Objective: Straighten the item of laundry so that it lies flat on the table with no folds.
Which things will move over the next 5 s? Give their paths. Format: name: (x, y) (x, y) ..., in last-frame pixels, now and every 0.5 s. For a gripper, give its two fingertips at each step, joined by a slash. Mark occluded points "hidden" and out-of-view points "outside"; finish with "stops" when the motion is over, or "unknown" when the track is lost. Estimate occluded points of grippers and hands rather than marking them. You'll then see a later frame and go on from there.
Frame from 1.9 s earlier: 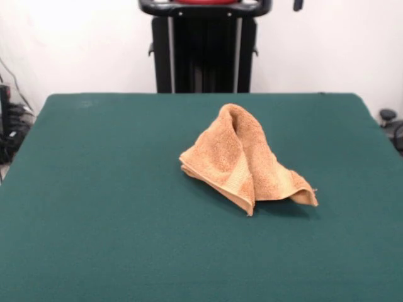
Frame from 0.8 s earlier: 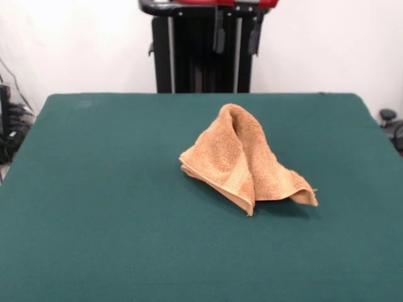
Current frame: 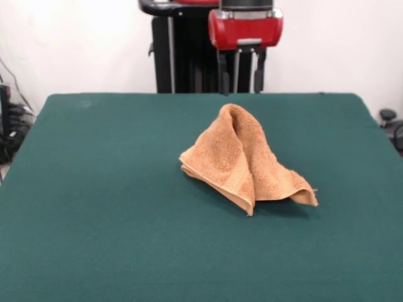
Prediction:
gripper: (256, 91)/(230, 93) (281, 95)/(256, 101) (304, 95)/(283, 103) (320, 81)/(300, 93) (316, 80)/(301, 95) (317, 93)/(305, 108) (319, 96)/(306, 112) (319, 111)/(304, 128) (312, 128)/(296, 145) (307, 154)/(288, 171) (315, 178)/(295, 195)

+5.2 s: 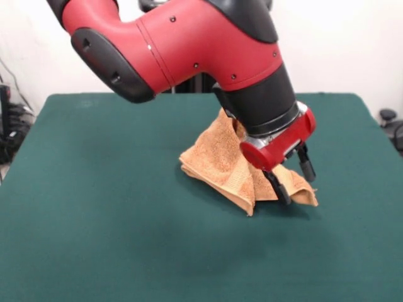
gripper: (313, 181)/(294, 198) (308, 183)/(289, 200) (304, 182)/(285, 199) (311, 177)/(294, 194) (314, 177)/(297, 194) (313, 178)/(296, 194) (314, 175)/(298, 192) (313, 175)/(297, 192) (309, 177)/(293, 193) (306, 180)/(291, 197) (311, 185)/(296, 201)

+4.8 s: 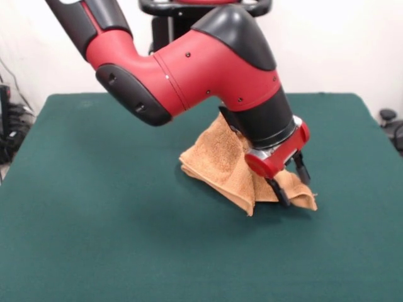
gripper: (308, 184)/(293, 200) (316, 187)/(300, 203) (319, 187)/(303, 203) (319, 187)/(304, 203) (312, 195)/(312, 195) (314, 195)/(314, 195) (314, 194)/(314, 194) (321, 188)/(308, 201) (322, 186)/(307, 203) (322, 186)/(307, 203) (325, 186)/(310, 202)

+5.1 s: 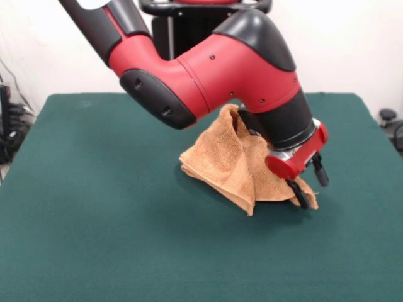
orange towel: (242, 163) (244, 162) (244, 162) (242, 159) (238, 148) (257, 144) (307, 144) (335, 150) (333, 155) (322, 160) (318, 165)
gripper: (327, 186)/(313, 202) (326, 189)/(317, 199) (320, 196)/(320, 196) (315, 194)/(315, 194) (313, 146)/(313, 146) (342, 83)/(342, 83) outside outside outside (367, 56)/(367, 56) (341, 77)/(341, 77)

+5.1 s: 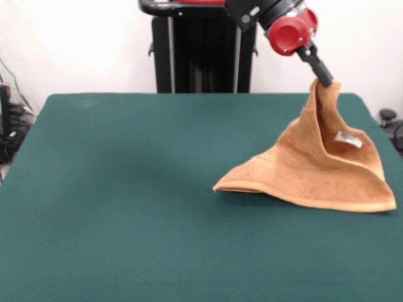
orange towel: (317, 167) (313, 166) (308, 163) (304, 159) (302, 155) (298, 150) (289, 148) (281, 149) (275, 150) stops
gripper: (330, 78)/(330, 78) (297, 75)/(297, 75) (274, 68)/(274, 68) (265, 58)/(265, 58) (260, 52)/(260, 52) (256, 56)/(256, 56) (252, 62)/(252, 62) (243, 72)/(243, 72) (236, 79)/(236, 79) (236, 80)/(236, 80) (249, 79)/(249, 79)

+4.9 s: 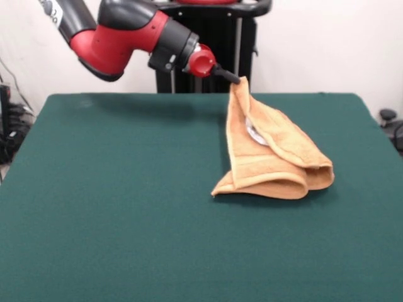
orange towel: (272, 150) (273, 150) (269, 151) (267, 153) (266, 150) (266, 141) (267, 133) (266, 132) (262, 128) (264, 119) (264, 118)
gripper: (240, 78)/(240, 78) (254, 79)/(254, 79) (250, 84)/(250, 84) (242, 90)/(242, 90) (249, 79)/(249, 79) (263, 65)/(263, 65) (261, 72)/(261, 72) (258, 90)/(258, 90) (259, 99)/(259, 99) (257, 107)/(257, 107) (259, 107)/(259, 107)

